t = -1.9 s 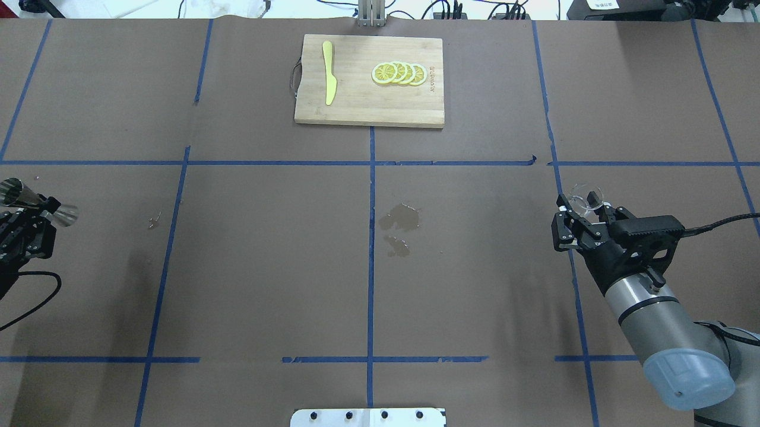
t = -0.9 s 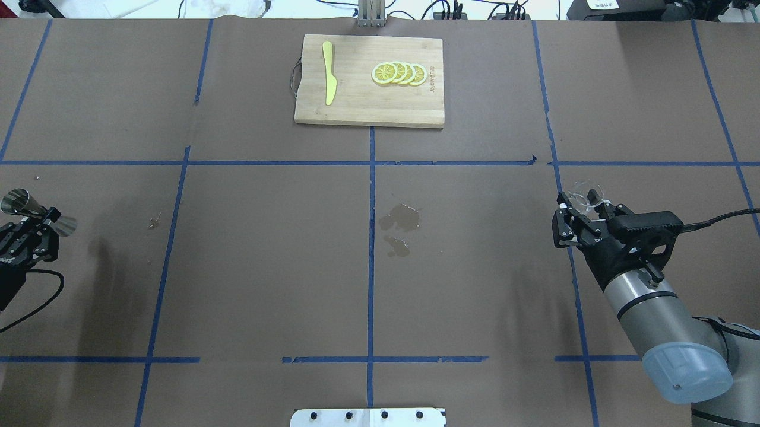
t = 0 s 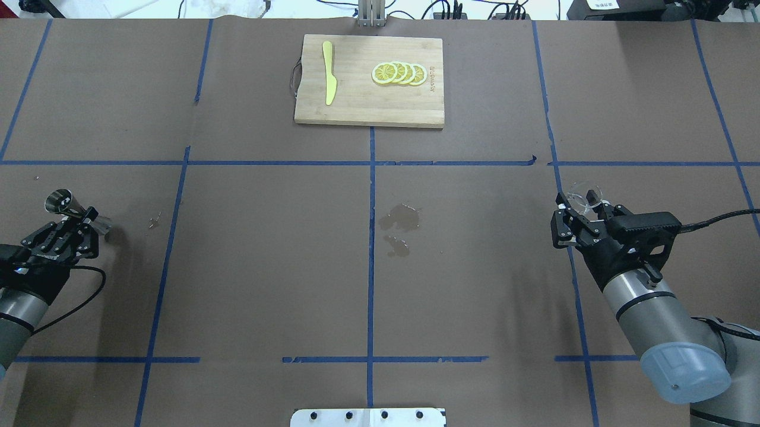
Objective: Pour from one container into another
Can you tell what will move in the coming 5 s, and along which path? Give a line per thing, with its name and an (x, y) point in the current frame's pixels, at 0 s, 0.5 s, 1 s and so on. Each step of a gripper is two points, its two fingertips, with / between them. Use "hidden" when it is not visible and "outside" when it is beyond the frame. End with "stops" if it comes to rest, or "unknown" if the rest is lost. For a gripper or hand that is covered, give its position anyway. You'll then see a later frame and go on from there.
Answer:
robot's left gripper: (85, 209)/(94, 210) (86, 211)/(96, 212) (91, 211)/(101, 212) (93, 212)/(103, 213) (94, 212)/(103, 213) (94, 213)/(107, 214) (80, 217)/(121, 223) (74, 220)/(116, 226) (66, 234)/(108, 241) (54, 256)/(94, 265) (7, 261)/(47, 272)

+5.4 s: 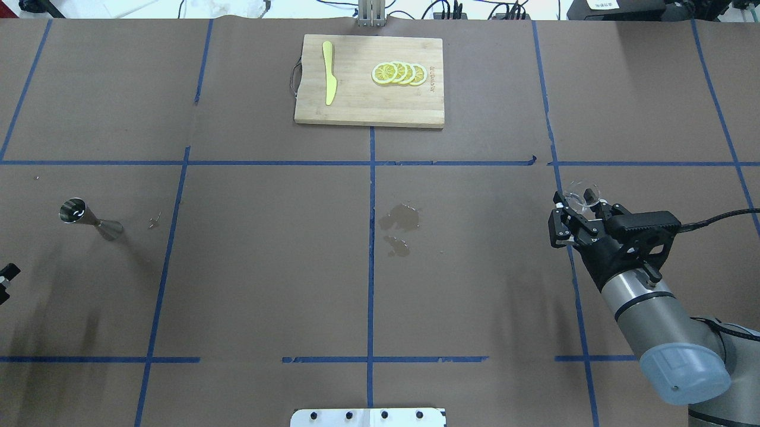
small clear glass beaker: (578, 202) (580, 205) (568, 214) (566, 225) (567, 233) (569, 238) (570, 243) stops
robot's left gripper: outside/(15, 266) outside/(1, 241) outside/(26, 184) outside/(40, 123) outside/(38, 99) outside/(25, 93) outside/(19, 89) outside/(13, 94) outside outside outside
robot's right gripper: (558, 192)/(584, 190) (559, 195)/(585, 193) (551, 204)/(576, 203) (549, 214)/(573, 214) (552, 226)/(575, 225) (549, 231)/(572, 230) (549, 232)/(573, 231) (541, 236)/(585, 235) (542, 239)/(585, 237) (542, 258)/(585, 255) (561, 280)/(603, 275)

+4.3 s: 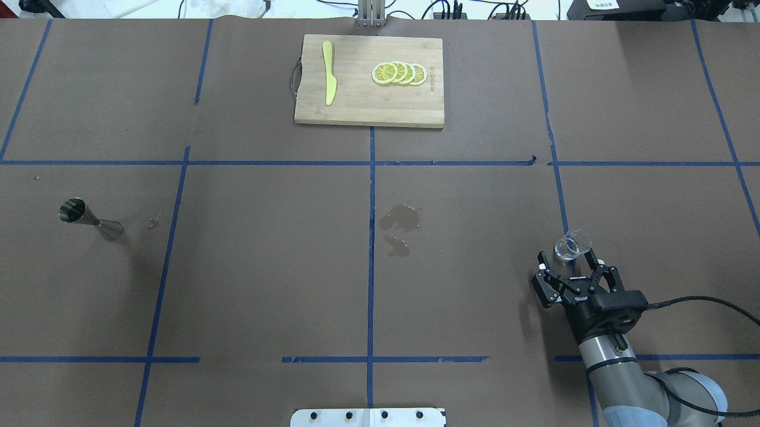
robot's left gripper: outside outside outside/(2, 127) outside outside outside outside outside outside outside outside
robot's right gripper: (541, 251)/(584, 248) (551, 275)/(593, 270) (597, 280)/(637, 274) (637, 261)/(678, 254) (670, 226)/(713, 219) outside outside outside outside outside outside

